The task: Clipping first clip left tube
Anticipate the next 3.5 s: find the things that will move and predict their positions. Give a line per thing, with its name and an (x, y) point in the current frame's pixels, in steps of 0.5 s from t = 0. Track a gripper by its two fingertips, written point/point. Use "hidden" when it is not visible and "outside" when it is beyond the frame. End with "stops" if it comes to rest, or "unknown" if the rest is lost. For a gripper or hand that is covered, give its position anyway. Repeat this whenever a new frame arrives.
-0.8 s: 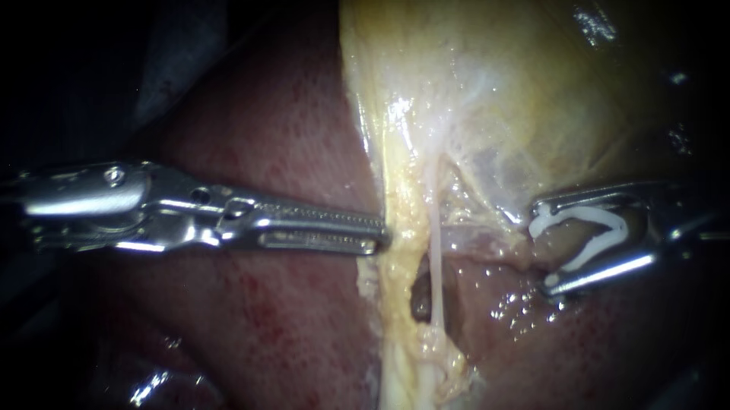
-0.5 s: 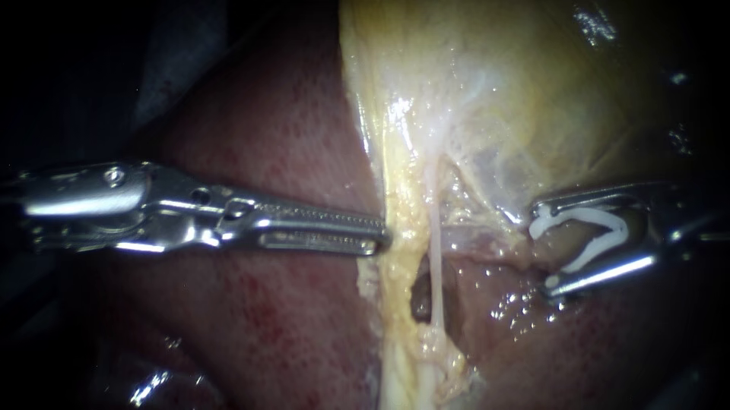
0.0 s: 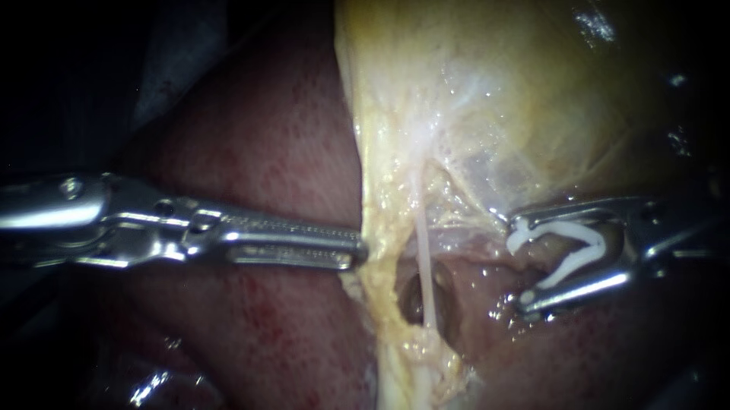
white surgical clip: (555, 255) (498, 301) (444, 323) (429, 317) (412, 325) (391, 342) (379, 354) (382, 351)
right gripper: (509, 222)/(521, 312) (456, 271)/(459, 354) (409, 299)/(403, 374) (394, 293)/(389, 363) (379, 302)/(373, 370) (360, 320)/(354, 386) (347, 333)/(343, 395) (348, 331)/(346, 389)

